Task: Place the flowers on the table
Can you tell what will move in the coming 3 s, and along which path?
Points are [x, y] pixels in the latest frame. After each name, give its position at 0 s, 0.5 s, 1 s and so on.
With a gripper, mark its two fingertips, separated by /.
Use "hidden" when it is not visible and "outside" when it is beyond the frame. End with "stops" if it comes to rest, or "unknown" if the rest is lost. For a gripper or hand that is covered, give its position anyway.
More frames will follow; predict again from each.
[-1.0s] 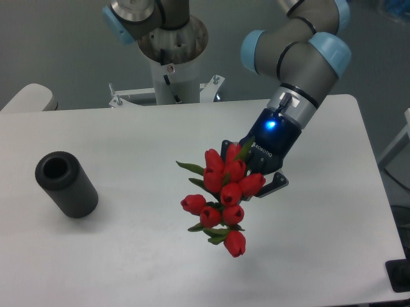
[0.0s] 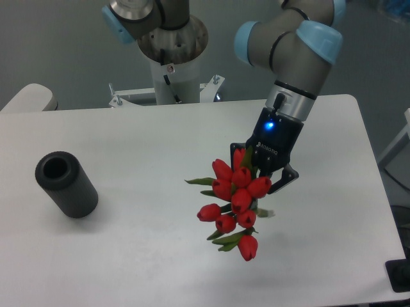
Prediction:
red tulip bouquet: [235, 202] [219, 204] [201, 202] [193, 203] [192, 208] stops
gripper: [250, 207]/[238, 200] [241, 203]/[232, 196] [214, 195]/[208, 188] [202, 201]/[197, 194] [212, 213]/[194, 188] [229, 226]/[207, 200] [260, 226]/[230, 198]

